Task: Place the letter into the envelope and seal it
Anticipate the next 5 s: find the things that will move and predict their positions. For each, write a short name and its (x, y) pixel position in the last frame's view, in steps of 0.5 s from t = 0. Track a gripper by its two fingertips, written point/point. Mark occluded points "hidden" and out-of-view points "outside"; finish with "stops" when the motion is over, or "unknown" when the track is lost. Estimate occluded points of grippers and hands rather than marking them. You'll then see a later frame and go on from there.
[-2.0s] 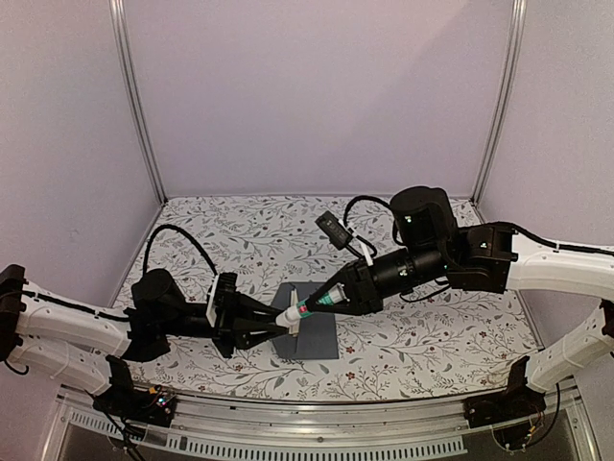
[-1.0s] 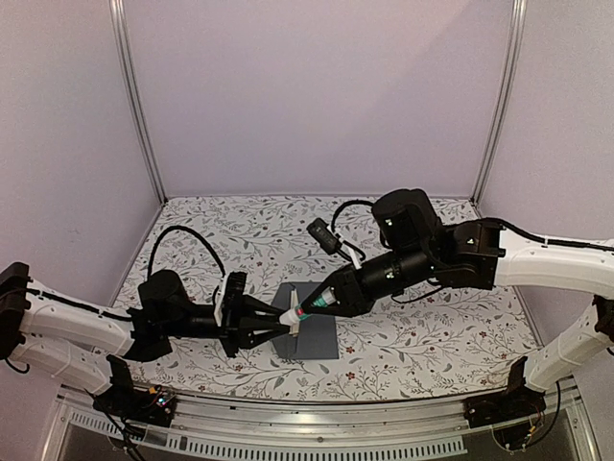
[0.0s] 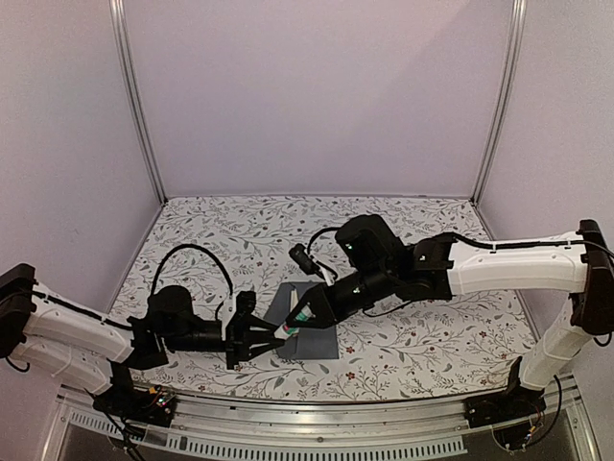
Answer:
green and white glue stick: (295, 323) (290, 321) (288, 323) (286, 336) (288, 340) (333, 304) hidden hidden (392, 289) stops
robot's left gripper: (283, 332)/(284, 340) (278, 329)/(282, 337) (277, 333)/(280, 342) (276, 346)/(277, 354) (278, 324)/(278, 348) (270, 287)/(277, 339) (267, 253)/(296, 279) (265, 263)/(297, 284) (264, 263)/(295, 283) (258, 262)/(292, 279) (246, 278)/(276, 285)
robot's right gripper: (286, 325)/(292, 323) (282, 323)/(288, 323) (280, 328)/(286, 327) (278, 341)/(283, 336) (271, 349)/(276, 344) (311, 305)/(318, 301) (384, 267)/(391, 266) (385, 272)/(393, 271) (386, 287)/(399, 286) (383, 283)/(402, 282) (370, 278)/(391, 276)

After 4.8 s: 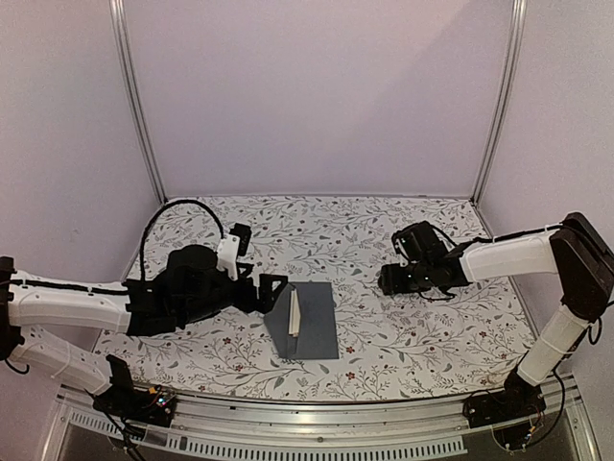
robot's left gripper: (252, 268)/(286, 279) (234, 299)/(249, 300) (236, 324)/(244, 324) (255, 328)/(258, 328) (262, 324)/(267, 324) (268, 316)/(278, 317) (287, 311)/(296, 313) (302, 306)/(305, 307) (300, 304)/(300, 304) stops
robot's right gripper: (379, 282)/(401, 281) (340, 282)/(345, 280) (322, 306)/(322, 306) (321, 312)/(321, 312) (321, 313)/(321, 313) (321, 314)/(321, 314) (321, 314)/(321, 314) (321, 314)/(321, 314) (321, 314)/(321, 314) (310, 301)/(311, 301) (304, 308)/(304, 308)

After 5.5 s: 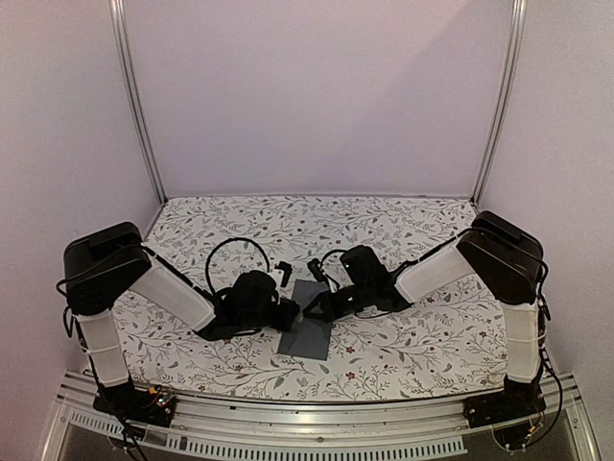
robot's left gripper: (297, 308)/(297, 308) (297, 318)/(297, 318) (297, 327)/(297, 327) (298, 328)/(298, 328) (299, 327)/(299, 327) (300, 327)/(300, 327) (300, 327)/(300, 327) (287, 323)/(287, 323) (293, 304)/(293, 304) (302, 296)/(302, 296) (297, 290)/(297, 290)
robot's right gripper: (305, 313)/(305, 313) (305, 312)/(305, 312) (305, 311)/(305, 311) (298, 321)/(298, 321) (302, 319)/(302, 319) (304, 304)/(304, 304) (302, 301)/(302, 301) (304, 304)/(304, 304) stops

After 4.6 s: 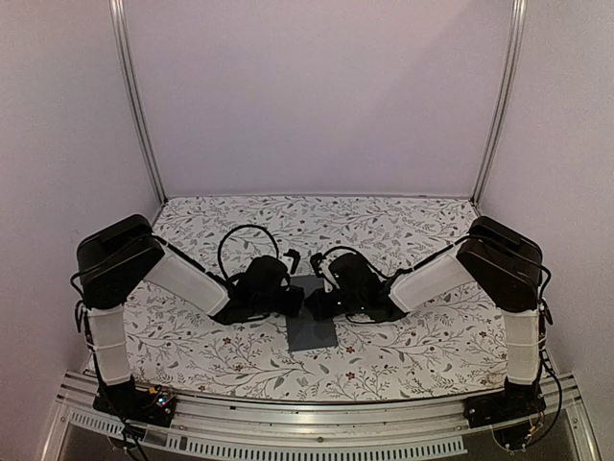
robot's left gripper: (301, 294)/(301, 294) (298, 289)/(298, 289) (298, 289)/(298, 289) (298, 291)/(298, 291) (297, 291)/(297, 291) (296, 292)/(296, 292) (287, 288)/(287, 288) (286, 303)/(286, 303) (290, 300)/(290, 300) stops
robot's right gripper: (307, 306)/(307, 306) (307, 310)/(307, 310) (298, 329)/(298, 329) (298, 319)/(299, 319) (298, 316)/(298, 316) (301, 311)/(302, 311) (293, 307)/(293, 307) (295, 314)/(295, 314) (296, 313)/(296, 313) (305, 315)/(306, 315) (284, 309)/(284, 309)

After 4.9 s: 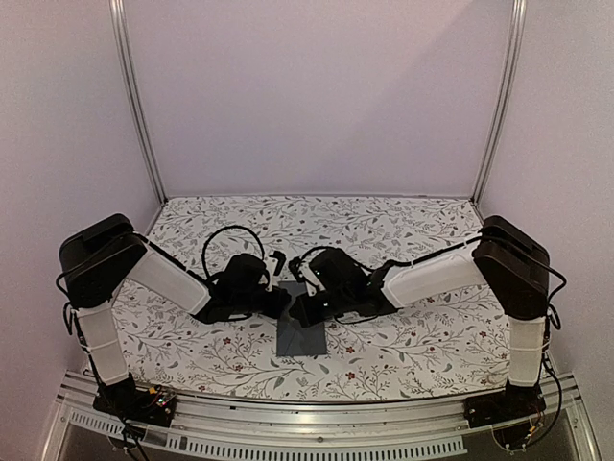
robot's left gripper: (288, 297)/(288, 297) (288, 297)/(288, 297) (288, 297)/(288, 297) (288, 297)/(288, 297) (287, 297)/(287, 297) (288, 297)/(288, 297) (288, 297)/(288, 297) (287, 297)/(287, 297) (283, 293)/(285, 293) (265, 275)/(273, 277) (215, 254)/(234, 260)
robot's right gripper: (291, 313)/(291, 313) (290, 322)/(290, 322) (293, 336)/(293, 336) (296, 304)/(296, 304) (297, 308)/(297, 308) (295, 309)/(296, 309) (297, 315)/(297, 315) (298, 319)/(298, 319) (298, 330)/(299, 330) (300, 308)/(311, 304) (339, 255)/(375, 248)

